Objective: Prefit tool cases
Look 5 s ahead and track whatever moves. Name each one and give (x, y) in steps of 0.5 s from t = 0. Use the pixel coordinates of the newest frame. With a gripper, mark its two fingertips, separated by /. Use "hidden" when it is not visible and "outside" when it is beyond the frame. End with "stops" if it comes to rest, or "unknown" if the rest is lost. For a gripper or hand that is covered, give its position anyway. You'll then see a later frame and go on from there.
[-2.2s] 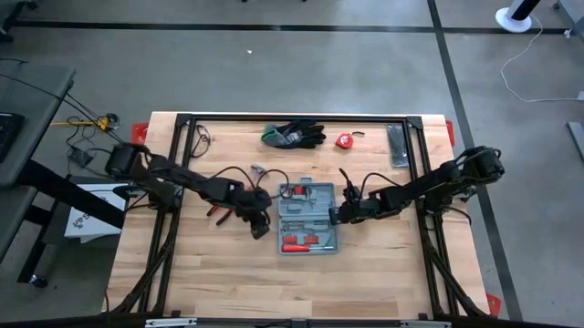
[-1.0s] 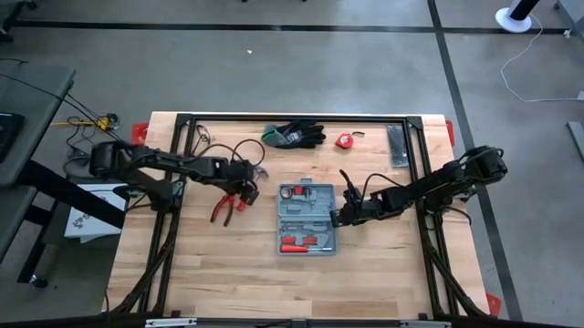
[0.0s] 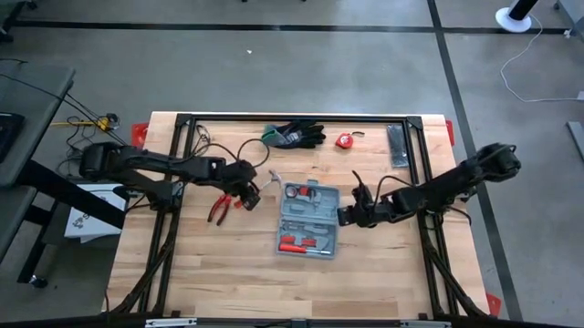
gray plastic tool case: (308, 220) (308, 221) (309, 223) (309, 223) (309, 223) (312, 224) (319, 224) stops
red-handled hammer: (256, 192) (283, 216) (287, 222) (286, 221) (287, 220) (293, 224) (302, 227) (307, 227) (308, 227) (306, 224) (304, 220)
robot's left gripper: (254, 194)/(257, 196) (277, 213)/(277, 213) (301, 224)/(301, 224) (291, 222)/(291, 222) (280, 217)/(283, 224) (277, 228)/(281, 236) (288, 225)/(293, 231) (304, 209)/(307, 215) (306, 224)/(310, 230) (297, 220)/(301, 227) (299, 219)/(300, 221)
robot's right gripper: (339, 215)/(339, 215) (348, 210)/(348, 210) (348, 212)/(348, 212) stops

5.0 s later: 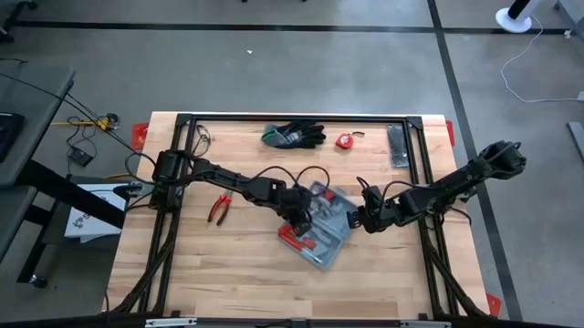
gray plastic tool case: (318, 225) (316, 227) (316, 228) (314, 226) (309, 221) stops
red-handled hammer: (304, 220) (301, 211) (296, 194) (289, 194) (285, 201) (286, 202) (289, 204) stops
robot's left gripper: (299, 219)/(300, 221) (303, 210)/(304, 212) (298, 192)/(299, 195) (297, 187)/(297, 190) (290, 203)/(290, 205) (292, 196)/(292, 198) (297, 198)/(296, 201) (295, 200)/(292, 208) (292, 207)/(289, 216) (291, 206)/(291, 206) (286, 199)/(283, 205)
robot's right gripper: (352, 213)/(352, 213) (352, 216)/(352, 216) (355, 234)/(355, 234) (353, 234)/(353, 234) (343, 215)/(343, 215) (346, 211)/(346, 211) (346, 213)/(346, 213) stops

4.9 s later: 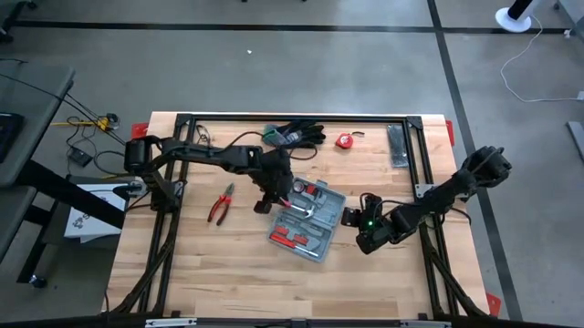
red-handled hammer: (289, 205) (291, 206) (290, 208) (295, 205) (302, 220) (302, 233) (300, 237) stops
robot's left gripper: (287, 201)/(285, 205) (274, 196)/(269, 204) (272, 201)/(271, 205) (278, 198)/(277, 200) (291, 213)/(289, 216) (289, 223)/(287, 225) (288, 225)/(284, 233) (288, 218)/(284, 227) (288, 212)/(286, 219) (288, 216)/(285, 222) (282, 229)/(279, 235)
robot's right gripper: (345, 214)/(345, 214) (340, 220)/(340, 220) (340, 220)/(340, 220) (340, 220)/(340, 220) (341, 219)/(341, 219) (341, 218)/(341, 218) (342, 218)/(342, 218) (333, 221)/(333, 221) (319, 228)/(319, 228) (304, 262)/(304, 262) (318, 257)/(318, 257)

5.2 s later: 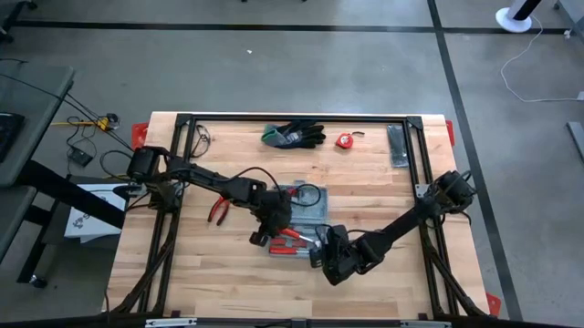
gray plastic tool case: (297, 220) (283, 221) (277, 225) (276, 227) (277, 227) (278, 227) (278, 227) (278, 227) (277, 227) (274, 226) (272, 225)
red-handled hammer: (298, 236) (289, 233) (285, 235) (284, 237) (283, 238) (285, 239) (285, 239) (286, 241) (285, 240) (281, 239) (278, 238)
robot's left gripper: (282, 230)/(279, 236) (282, 231)/(279, 237) (279, 235)/(276, 241) (287, 211)/(285, 217) (288, 212)/(286, 218) (289, 212)/(287, 218) (289, 212)/(287, 218) (289, 212)/(288, 218) (289, 213)/(288, 219) (288, 213)/(287, 219) (263, 213)/(263, 218)
robot's right gripper: (319, 250)/(319, 250) (314, 228)/(314, 228) (315, 235)/(315, 235) (316, 229)/(316, 229) (312, 223)/(312, 223) (307, 223)/(307, 223) (314, 233)/(314, 233) stops

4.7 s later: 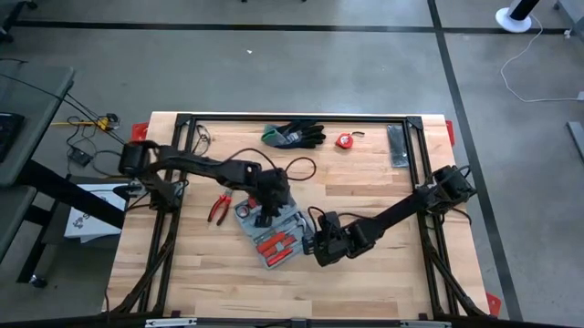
gray plastic tool case: (272, 225) (273, 225) (275, 222) (283, 218) (296, 215) stops
red-handled hammer: (278, 238) (278, 238) (278, 234) (282, 230) (289, 226) stops
robot's left gripper: (282, 208)/(281, 214) (250, 218)/(250, 222) (240, 229)/(241, 231) (255, 224)/(255, 224) (267, 211)/(267, 212) (268, 217)/(268, 218) (269, 217)/(269, 217) (276, 215)/(276, 216) (286, 225)/(286, 225) (283, 237)/(283, 237) (286, 232)/(286, 232)
robot's right gripper: (313, 237)/(313, 237) (313, 231)/(313, 231) (311, 218)/(311, 218) (314, 235)/(314, 235) (313, 235)/(313, 235) (308, 229)/(308, 229) (312, 231)/(312, 231) (312, 234)/(312, 234) (313, 234)/(313, 234) (315, 234)/(315, 234) (314, 228)/(314, 228)

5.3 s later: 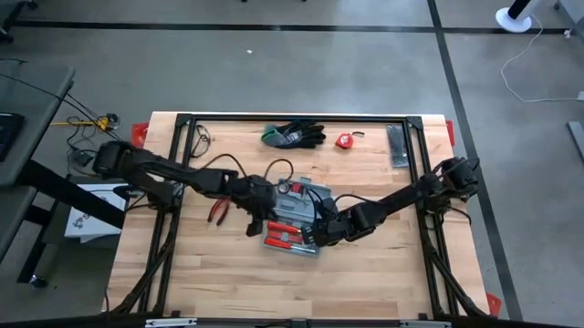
red-handled pliers: (222, 204) (222, 204) (222, 204) (222, 204) (232, 198) (263, 204) (286, 207) (295, 207) (294, 206) (292, 208) (290, 211)
robot's left gripper: (279, 219)/(279, 219) (235, 195)/(236, 196) (211, 197)/(217, 204) (213, 201)/(217, 204) (228, 197)/(229, 199) (262, 198)/(262, 200) (289, 195)/(288, 197) (296, 196)/(295, 198) (294, 193)/(292, 200) (290, 192)/(288, 200) (281, 197)/(281, 197)
robot's right gripper: (312, 225)/(312, 225) (312, 224)/(312, 224) (314, 223)/(314, 223) (316, 222)/(316, 222) (317, 218)/(317, 218) (330, 203)/(330, 203) (337, 191)/(337, 191) (344, 188)/(344, 188) (345, 188)/(345, 188) (340, 189)/(340, 189) (305, 202)/(305, 202)

